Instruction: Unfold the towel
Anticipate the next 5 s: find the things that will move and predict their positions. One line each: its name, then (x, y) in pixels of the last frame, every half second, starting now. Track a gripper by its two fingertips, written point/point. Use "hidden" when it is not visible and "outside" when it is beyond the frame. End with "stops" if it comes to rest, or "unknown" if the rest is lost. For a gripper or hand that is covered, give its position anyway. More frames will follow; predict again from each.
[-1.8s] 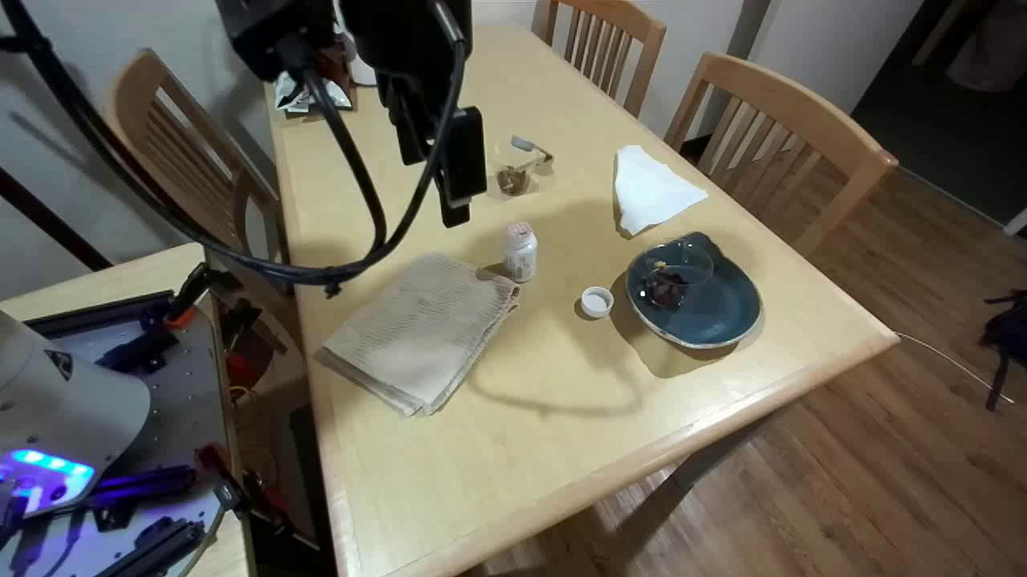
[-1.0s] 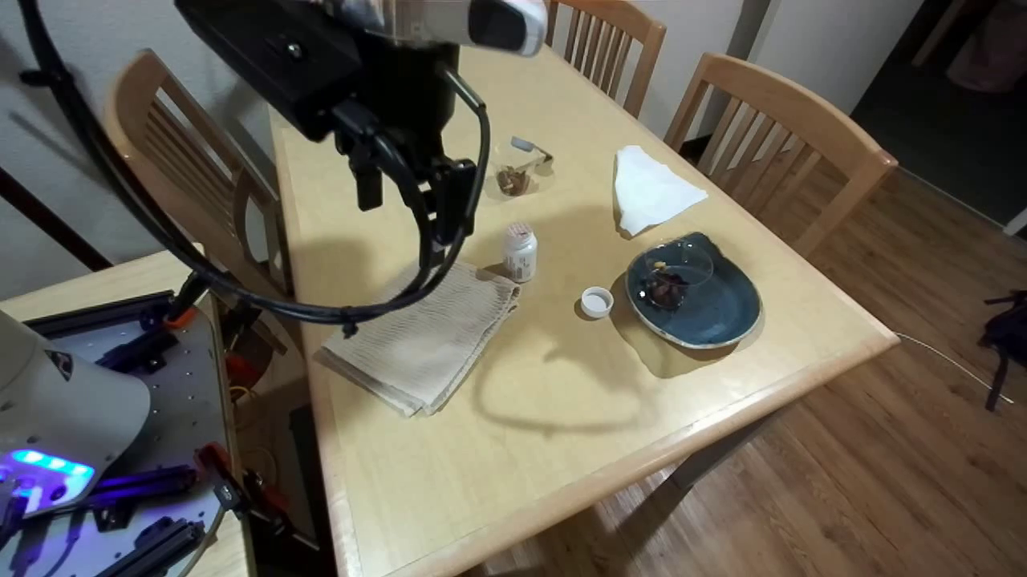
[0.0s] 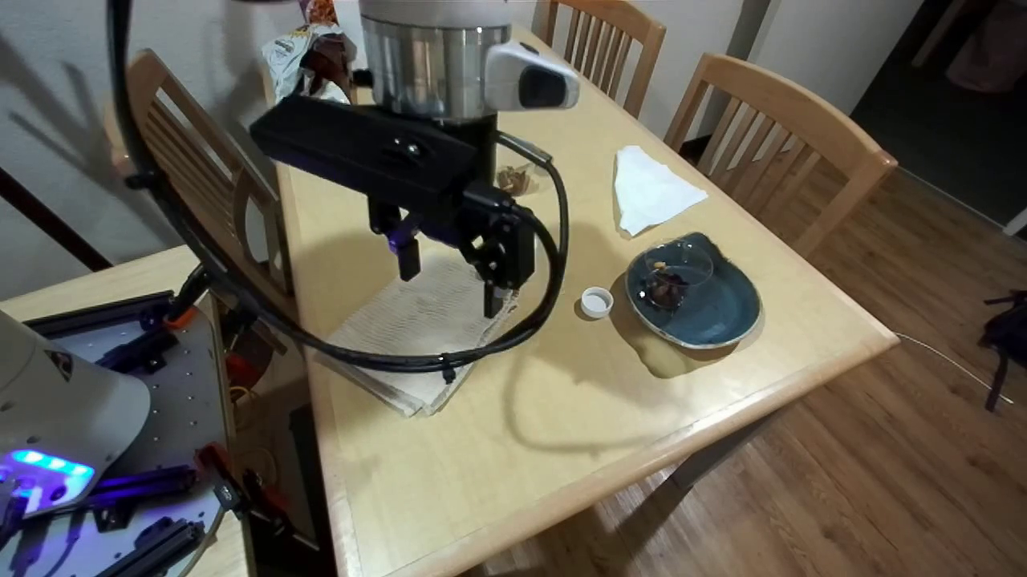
gripper: (490, 312)/(415, 278) (470, 318)/(394, 299) (449, 324)/(371, 309) (496, 300)/(423, 296) (474, 339)/(411, 319) (461, 366)/(406, 335) (462, 370)/(413, 333) (451, 370)/(422, 340) (455, 374)/(416, 329) stops

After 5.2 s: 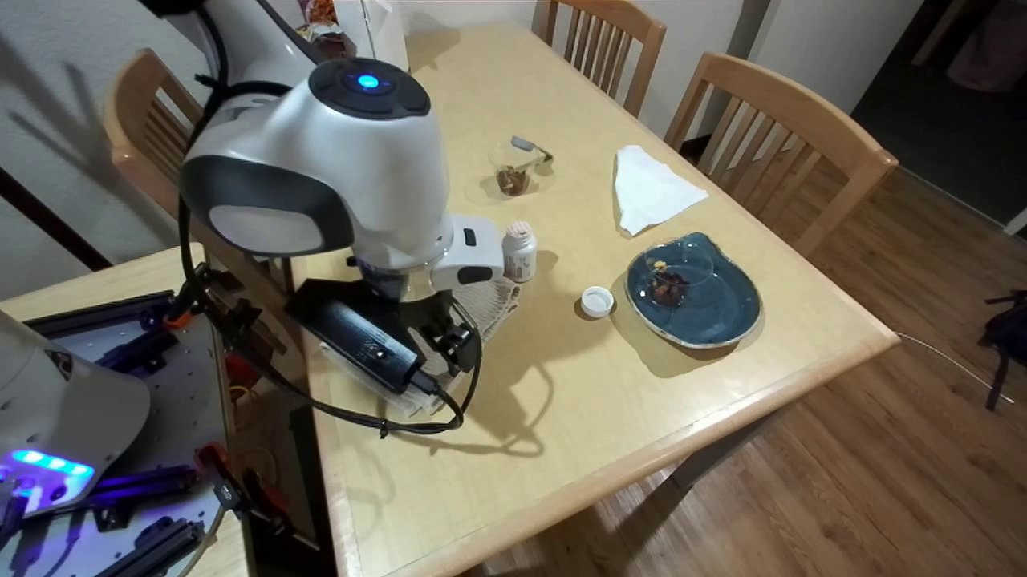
beige towel: (420, 332) (420, 332) (420, 332) (420, 332) (420, 333) (421, 339) (425, 353) (426, 372) stops
gripper: (454, 370)/(403, 335) (472, 371)/(417, 343) (480, 369)/(424, 342) (475, 365)/(423, 334) (474, 370)/(423, 335) (467, 402)/(419, 364) (463, 419)/(438, 395) (421, 440)/(419, 434) (391, 440)/(391, 439) (394, 434)/(394, 434) (396, 435)/(395, 430)

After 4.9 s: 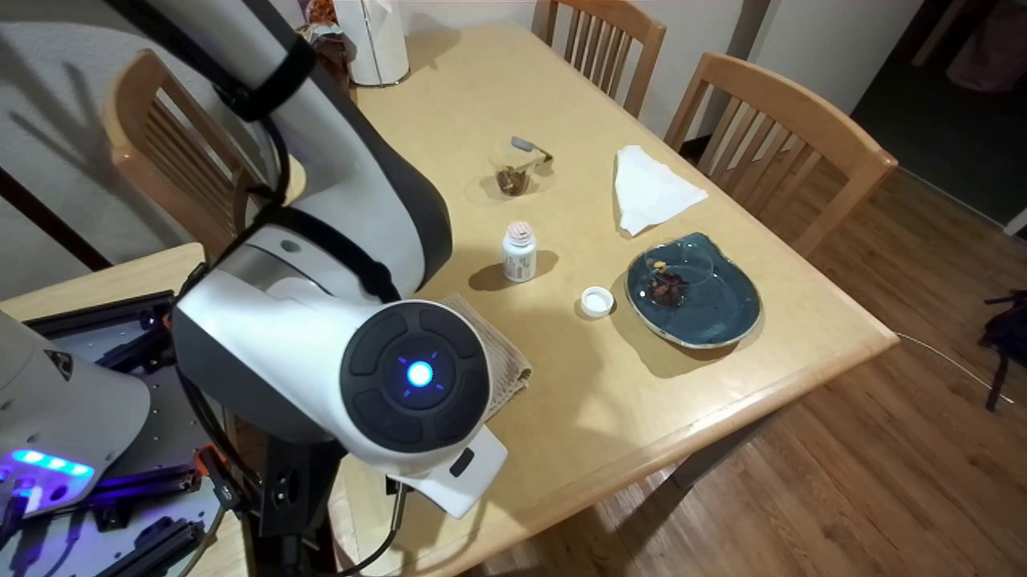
beige towel: (425, 378) (425, 357) (425, 358) (425, 360) (426, 365) (421, 361) (414, 352) stops
gripper: (395, 434)/(395, 434) (406, 420)/(400, 390) (407, 436)/(392, 373) (404, 489)/(381, 418) (400, 481)/(383, 443) (386, 464)/(381, 451) (358, 425)/(356, 411) (354, 430)/(346, 383) (359, 435)/(347, 367) (402, 432)/(385, 362) (447, 424)/(420, 362)

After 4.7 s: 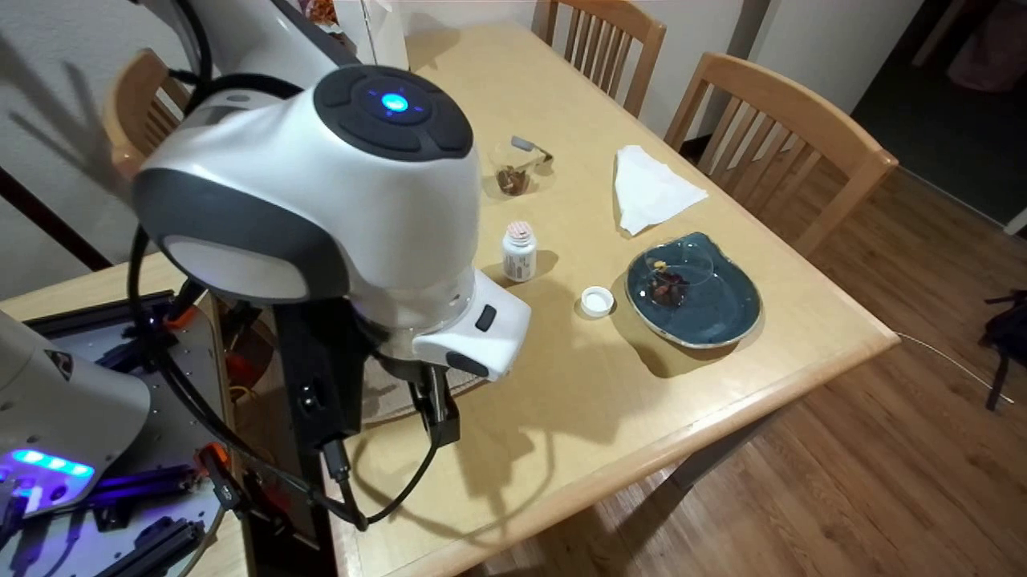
gripper: (435, 430)/(412, 363) (450, 416)/(422, 360) (455, 420)/(426, 362) (457, 421)/(428, 363) (461, 410)/(433, 356) (448, 402)/(435, 375) (445, 402)/(436, 381) (442, 394)/(439, 386) (441, 394)/(439, 388) (445, 402)/(436, 378) (445, 399)/(436, 375)

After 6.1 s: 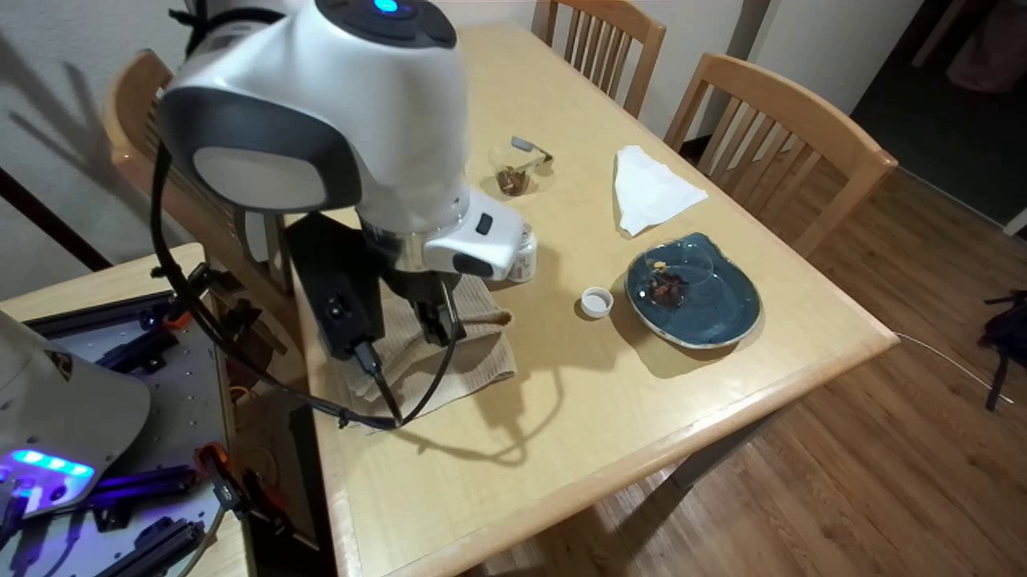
beige towel: (417, 343) (420, 331) (420, 317) (416, 316) (411, 314) (408, 321) (409, 326) (410, 328) (409, 322) (404, 309) (403, 303)
gripper: (433, 338)/(431, 335) (419, 276)/(417, 273) (407, 220)/(405, 218) (385, 206)/(382, 204) (362, 237)/(359, 235) (351, 259)/(347, 256) (366, 273)/(340, 255) (378, 285)/(336, 253) (374, 268)/(329, 242) (374, 239)/(330, 217) (375, 230)/(331, 208)

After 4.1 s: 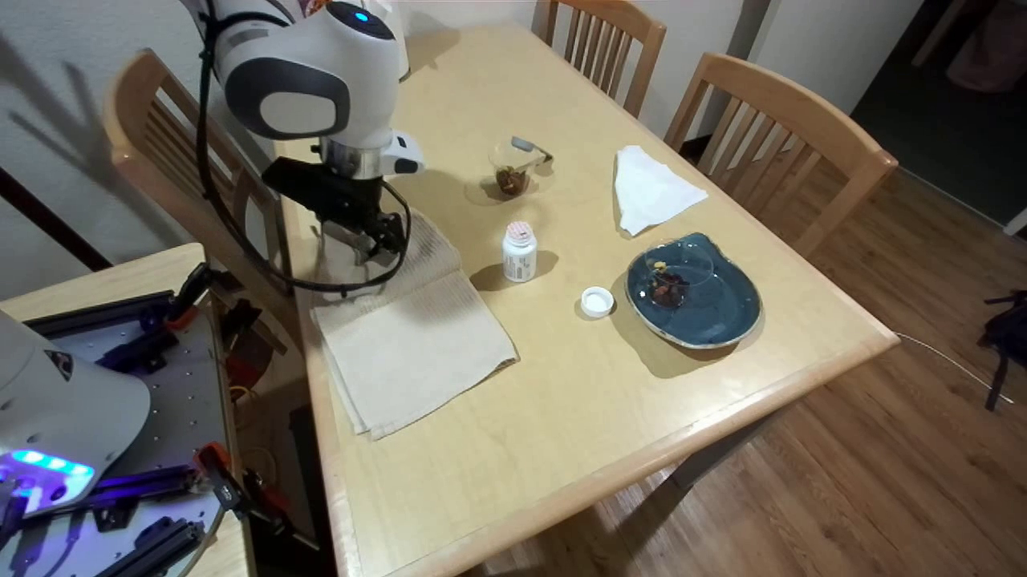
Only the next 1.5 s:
gripper: (374, 259)/(329, 235) (374, 238)/(330, 216) (374, 219)/(330, 198) (361, 176)/(316, 158)

